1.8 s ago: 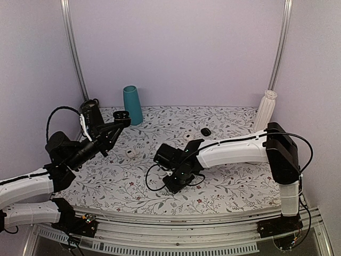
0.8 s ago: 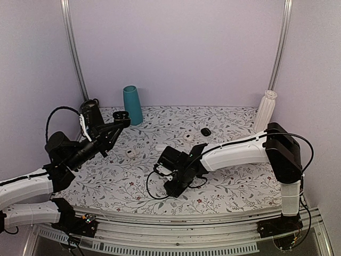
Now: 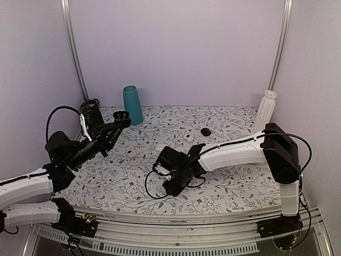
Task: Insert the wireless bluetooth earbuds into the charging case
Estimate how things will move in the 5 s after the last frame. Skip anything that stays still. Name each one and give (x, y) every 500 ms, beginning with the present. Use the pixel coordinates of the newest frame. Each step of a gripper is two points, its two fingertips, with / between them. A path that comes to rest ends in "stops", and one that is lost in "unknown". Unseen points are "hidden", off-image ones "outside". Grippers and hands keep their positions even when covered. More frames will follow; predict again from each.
black charging case: (122, 119) (123, 119) (123, 119) (126, 121) (131, 124) (135, 126) (141, 128) (143, 126) (144, 123) (144, 121) (144, 120)
robot's left gripper: (121, 124)/(122, 125) (121, 123)/(123, 125) (121, 123)/(123, 125) (123, 125)/(125, 126) (129, 128)/(131, 129) (133, 130)/(134, 131) (139, 133)/(140, 135) (141, 130)/(143, 132) (142, 127)/(144, 129) (142, 125)/(143, 127) (142, 124)/(143, 125)
robot's right gripper: (168, 192)/(173, 188) (168, 191)/(172, 187) (169, 190)/(171, 188) (168, 189)/(171, 187) (171, 176)/(174, 175) (167, 146)/(170, 145) (158, 113)/(161, 112) (154, 109)/(157, 108) (149, 109)/(152, 108) (147, 111)/(150, 110) (146, 110)/(149, 109)

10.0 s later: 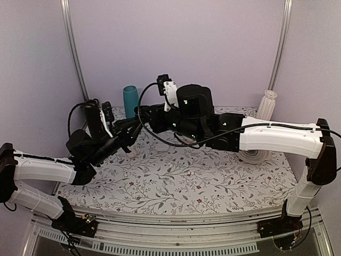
black charging case: (143, 114) (143, 114) (143, 116) (145, 121) stops
black earbud: hidden (145, 113) (146, 115) (148, 120) stops
robot's left gripper: (142, 118)/(143, 120) (142, 118)/(143, 120) (142, 120)/(143, 122) (143, 125)/(143, 128) stops
robot's right gripper: (142, 112)/(149, 111) (145, 114)/(153, 112) (158, 104)/(167, 103) (146, 112)/(157, 111) (145, 114)/(155, 115) (144, 114)/(154, 115) (145, 113)/(155, 115) (146, 115)/(155, 116) (147, 116)/(156, 118) (147, 115)/(157, 117) (156, 109)/(165, 111)

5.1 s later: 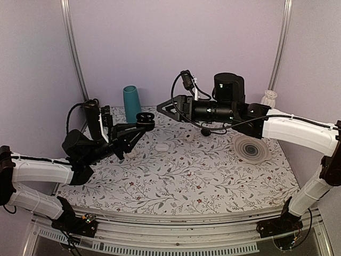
black charging case: (145, 122) (147, 123) (149, 125) (150, 126) (152, 128) (153, 127) (151, 125) (150, 120) (152, 110) (155, 107) (157, 108)
robot's left gripper: (143, 125)/(144, 128) (144, 132)/(145, 135) (146, 130)/(146, 134) (148, 130)/(148, 134) (150, 129)/(150, 133) (151, 129)/(151, 132) (149, 127)/(149, 130) (148, 123)/(148, 126) (149, 112)/(148, 114) (153, 111)/(153, 112) (155, 112)/(155, 113)
robot's right gripper: (158, 108)/(166, 110) (159, 106)/(162, 108) (155, 117)/(157, 118) (156, 122)/(157, 122) (161, 116)/(161, 116) (168, 112)/(169, 112) (179, 105)/(185, 103) (181, 106)/(186, 103) (167, 116)/(170, 113) (161, 113)/(162, 112) (160, 113)/(160, 113)

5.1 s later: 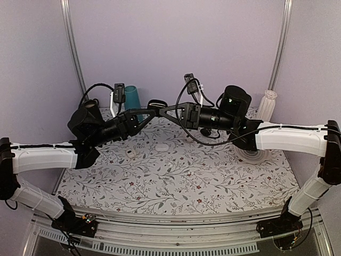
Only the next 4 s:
black charging case: (157, 108) (158, 107) (164, 105) (161, 122) (161, 132) (161, 135) stops
robot's left gripper: (155, 112)/(155, 112) (155, 111)/(155, 115) (138, 115)/(144, 118) (134, 118)/(143, 123) (134, 120)/(143, 125) (130, 116)/(139, 122) (127, 119)/(138, 123) (124, 125)/(138, 130) (117, 132)/(131, 136)
robot's right gripper: (160, 113)/(160, 113) (160, 111)/(161, 111) (168, 108)/(169, 109) (163, 123)/(165, 124) (163, 132)/(165, 133) (161, 132)/(168, 135) (165, 126)/(176, 131) (187, 120)/(202, 123) (222, 118)/(236, 122)

